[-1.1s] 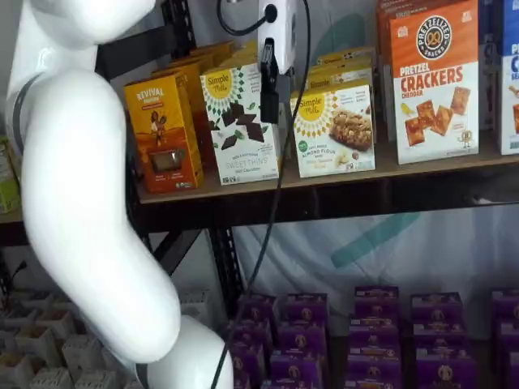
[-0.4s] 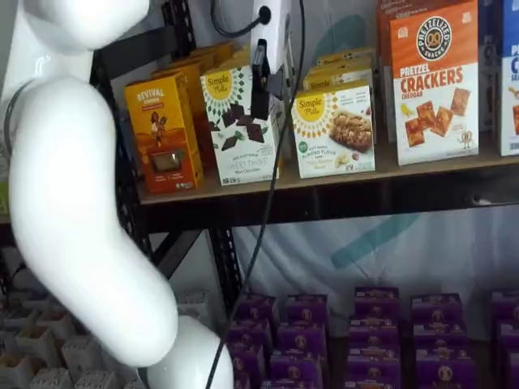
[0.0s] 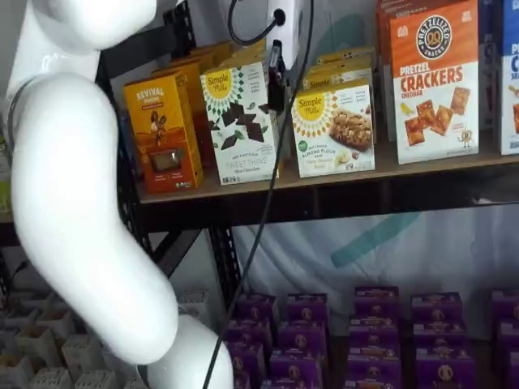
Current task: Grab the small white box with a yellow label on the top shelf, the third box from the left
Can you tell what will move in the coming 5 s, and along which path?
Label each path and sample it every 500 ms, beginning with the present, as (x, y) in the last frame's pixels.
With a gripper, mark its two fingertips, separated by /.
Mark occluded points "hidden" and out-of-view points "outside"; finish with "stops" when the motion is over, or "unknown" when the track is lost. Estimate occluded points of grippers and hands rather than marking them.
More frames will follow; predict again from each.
small white box with yellow label: (332, 130) (332, 130) (332, 130) (332, 130) (332, 130) (332, 130) (332, 130) (331, 130) (331, 130) (325, 133) (307, 146)
gripper: (277, 108)/(288, 78) (296, 102)/(305, 76) (306, 104)/(313, 83) (312, 114)/(319, 97) (312, 119)/(318, 104) (312, 119)/(317, 105) (313, 119)/(316, 106) (314, 117)/(317, 107) (313, 116)/(316, 108) (306, 117)/(309, 109) (288, 127)/(291, 120)

